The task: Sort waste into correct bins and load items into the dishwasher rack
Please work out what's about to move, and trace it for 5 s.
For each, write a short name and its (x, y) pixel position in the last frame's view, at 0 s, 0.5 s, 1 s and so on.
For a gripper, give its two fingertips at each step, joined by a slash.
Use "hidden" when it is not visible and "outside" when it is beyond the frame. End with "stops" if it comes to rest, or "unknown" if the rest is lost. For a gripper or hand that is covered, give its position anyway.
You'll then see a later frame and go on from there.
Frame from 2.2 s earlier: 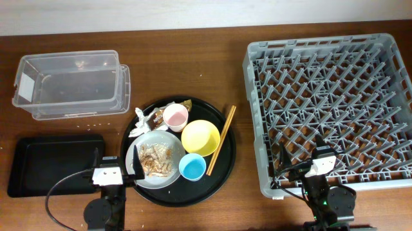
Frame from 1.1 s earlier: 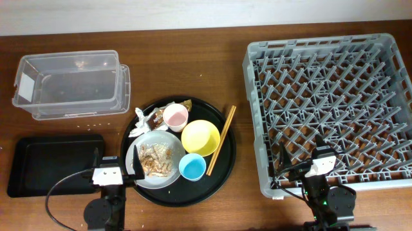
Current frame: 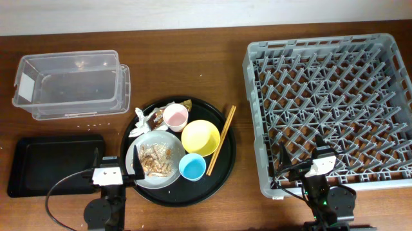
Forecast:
robot's left gripper: (98, 148)/(134, 146) (98, 148)/(134, 146) (98, 148)/(134, 146) (145, 146)/(173, 164) (153, 145)/(178, 172) (152, 132)/(176, 145) (117, 128)/(150, 125) (124, 107)/(144, 105) (139, 111)/(155, 110) (145, 118)/(156, 116) (150, 118)/(151, 118)

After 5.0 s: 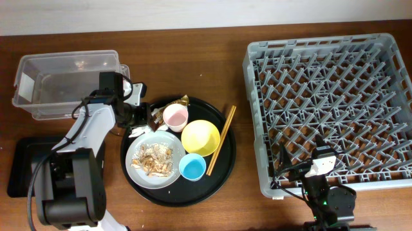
large white napkin: (157, 116) (156, 116) (155, 117) (155, 116) (154, 114) (149, 111) (140, 86) (110, 69) (93, 84) (86, 88) (81, 88)
brown and gold wrapper: (167, 111) (167, 112) (167, 112) (165, 111) (165, 114) (158, 122) (156, 125) stops
robot's left gripper: (150, 118)/(151, 118) (149, 114)/(149, 114) (140, 112)/(152, 111) (147, 118)/(149, 118) (148, 118)/(148, 118) (142, 106)/(142, 106) (133, 84)/(133, 84) (84, 60)/(84, 60) (39, 80)/(67, 69) (88, 82)/(116, 78) (122, 107)/(153, 106)

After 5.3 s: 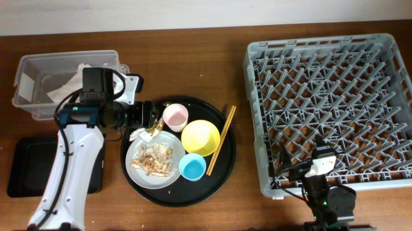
brown and gold wrapper: (156, 125) (156, 125) (157, 126) (157, 126) (158, 124) (158, 119) (152, 103) (129, 82) (75, 58) hidden hidden
robot's left gripper: (136, 112)/(157, 113) (138, 118)/(157, 118) (137, 127)/(153, 126) (135, 134)/(151, 133) (137, 136)/(156, 135) (146, 135)/(150, 135) (147, 131)/(147, 131) (140, 111)/(140, 111) (86, 83)/(86, 83) (77, 93)/(83, 76) (107, 93)/(120, 81)

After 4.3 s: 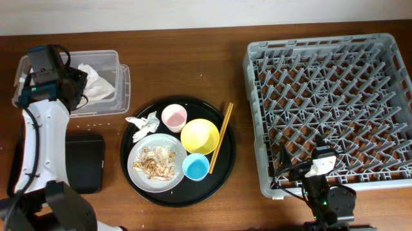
small crumpled white tissue: (144, 125) (144, 125) (144, 125) (144, 125) (144, 125) (144, 125) (145, 126) (144, 120) (139, 105) (124, 84) (90, 71)
robot's left gripper: (76, 88)/(78, 81) (90, 84)/(101, 70) (128, 110)/(146, 103) (129, 116)/(151, 110) (129, 121)/(149, 116) (130, 126)/(147, 118) (135, 131)/(151, 123) (138, 130)/(149, 124) (144, 131)/(144, 131) (124, 84)/(124, 84) (72, 72)/(82, 66)

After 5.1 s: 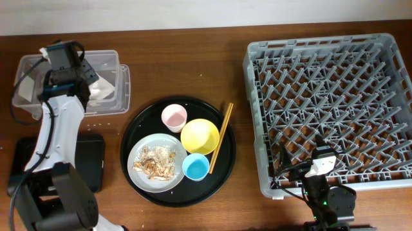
robot's left gripper: (69, 76)/(81, 70) (34, 79)/(67, 57) (47, 112)/(80, 92) stops
robot's right gripper: (282, 142)/(315, 136) (282, 142)/(315, 136) (282, 142)/(315, 136) (282, 142)/(315, 136) (282, 142)/(315, 136) (268, 159)/(292, 134) (280, 165)/(291, 138) (279, 121)/(290, 110) (179, 146)/(209, 131) (165, 160)/(196, 150) (166, 170)/(198, 163)

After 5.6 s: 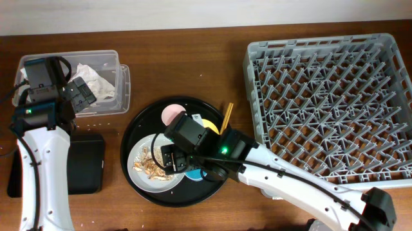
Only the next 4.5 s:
blue cup: (196, 167) (196, 167) hidden hidden hidden hidden (260, 111) (278, 104) (295, 97) (295, 103)
robot's right gripper: (166, 160)/(199, 152) (170, 158)/(194, 153) (175, 170)/(191, 165) (179, 168)/(190, 165) (186, 168)/(187, 168) (198, 147)/(198, 147) (292, 89)/(292, 89) (289, 83)/(289, 83) (302, 90)/(302, 91) (302, 99)/(302, 99)

